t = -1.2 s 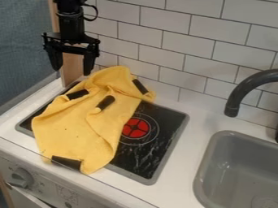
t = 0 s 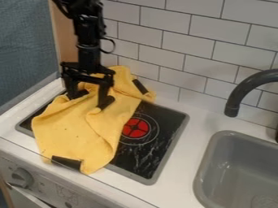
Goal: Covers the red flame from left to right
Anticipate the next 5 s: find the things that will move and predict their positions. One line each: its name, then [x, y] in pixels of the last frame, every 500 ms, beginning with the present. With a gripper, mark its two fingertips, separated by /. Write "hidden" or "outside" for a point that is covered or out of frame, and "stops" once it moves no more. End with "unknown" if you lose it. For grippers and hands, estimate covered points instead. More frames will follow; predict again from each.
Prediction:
yellow cloth with black tape: [87, 119] [87, 119] [87, 119] [86, 120] [86, 121] [87, 121] [90, 121] [99, 123] [104, 123] [107, 124] [109, 125]
black robot gripper: [73, 98]/[101, 104] [80, 102]/[102, 107] [87, 106]/[102, 109] [92, 108]/[98, 109] [93, 110]/[98, 111] [111, 99]/[116, 100] [135, 95]/[139, 97] [163, 106]/[168, 107] [169, 115]/[179, 118] [169, 124]/[186, 128] [169, 129]/[190, 135]

